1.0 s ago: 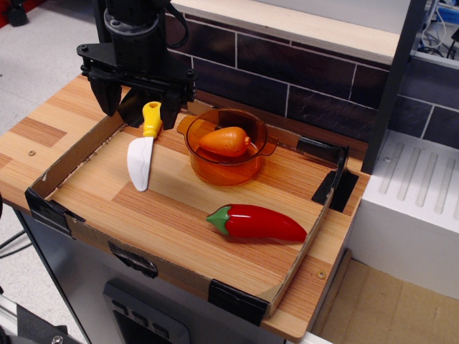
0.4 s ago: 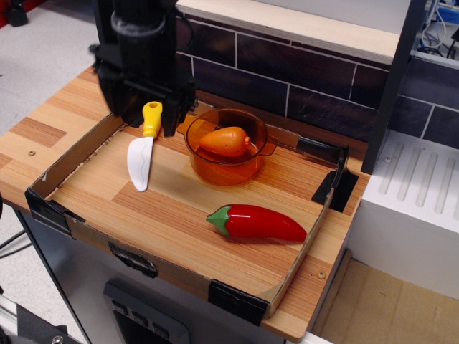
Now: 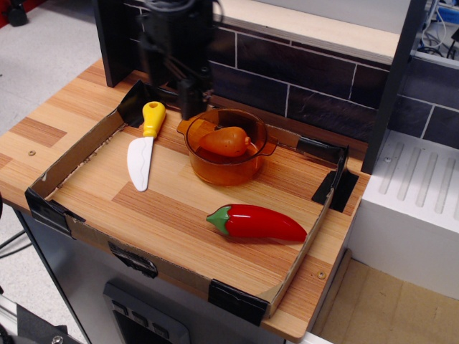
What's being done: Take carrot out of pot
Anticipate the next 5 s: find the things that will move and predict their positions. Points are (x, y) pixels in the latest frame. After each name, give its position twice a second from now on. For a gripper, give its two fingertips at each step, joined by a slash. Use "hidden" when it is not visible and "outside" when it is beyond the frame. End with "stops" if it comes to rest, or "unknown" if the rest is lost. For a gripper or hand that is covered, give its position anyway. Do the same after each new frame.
orange toy carrot: (224, 141) (224, 141) (224, 141) (232, 142) (231, 144) (225, 141) (205, 120) (185, 99) (133, 143) (113, 189) (109, 193)
black robot gripper: (157, 87)/(189, 118) (204, 102)/(210, 134) (252, 117)/(232, 149) (246, 129)/(229, 157) (242, 136)/(229, 160) (236, 137)/(225, 158) (214, 119)/(203, 140) (192, 100)/(181, 122) (143, 145)/(131, 168) (125, 186)/(110, 210) (127, 169)/(105, 202)

